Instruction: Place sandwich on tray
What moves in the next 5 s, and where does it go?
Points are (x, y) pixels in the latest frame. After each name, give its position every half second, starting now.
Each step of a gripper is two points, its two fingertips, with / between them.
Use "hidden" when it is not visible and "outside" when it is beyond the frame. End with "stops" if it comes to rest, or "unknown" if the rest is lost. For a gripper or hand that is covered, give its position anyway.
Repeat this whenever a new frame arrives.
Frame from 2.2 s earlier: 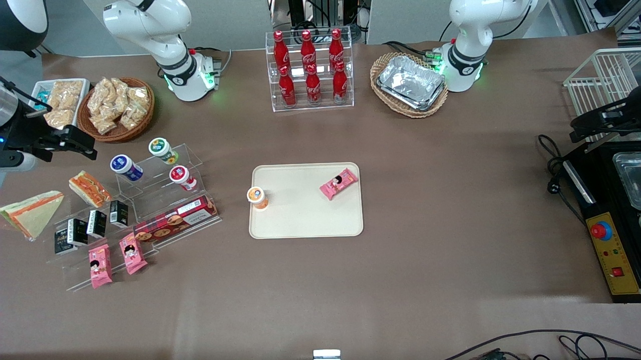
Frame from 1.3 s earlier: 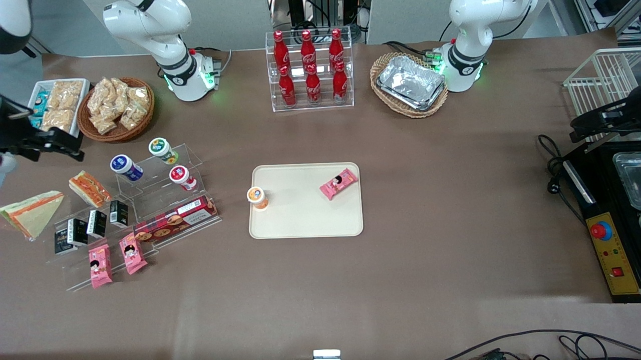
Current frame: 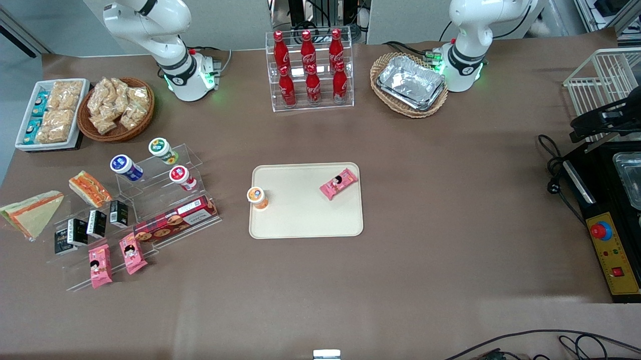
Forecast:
gripper: outside outside outside/(4, 209) outside/(21, 220) outside/(24, 220) (3, 214)/(29, 221) (11, 216)/(28, 220) (15, 218)/(25, 219) (16, 217)/(22, 218) (9, 212)/(15, 213) (19, 211)/(25, 213)

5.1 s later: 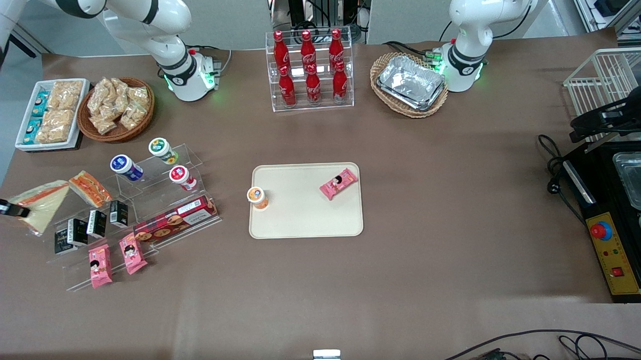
wrapped triangular sandwich: (39, 204) (89, 198) (147, 198) (202, 201) (233, 201) (264, 201) (281, 202) (292, 205) (302, 207) stops
gripper: (23, 212)/(29, 213) (69, 207)/(74, 210) (123, 203)/(127, 208) (185, 204)/(188, 210) (242, 203)/(245, 209) (256, 200)/(259, 206) (263, 206)/(265, 211) (272, 207)/(274, 212) (285, 205)/(287, 211) (291, 205)/(293, 210) (294, 205)/(296, 212)

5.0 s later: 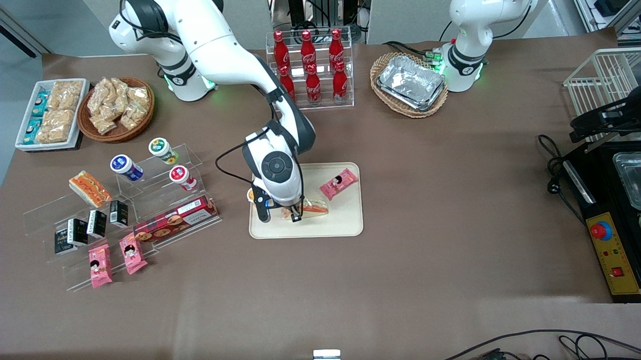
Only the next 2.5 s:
gripper: (294, 205)/(296, 212) (290, 200)/(296, 224) (285, 194)/(293, 220) (265, 180)/(278, 208) (208, 156)/(232, 178) (132, 168)/(165, 175)

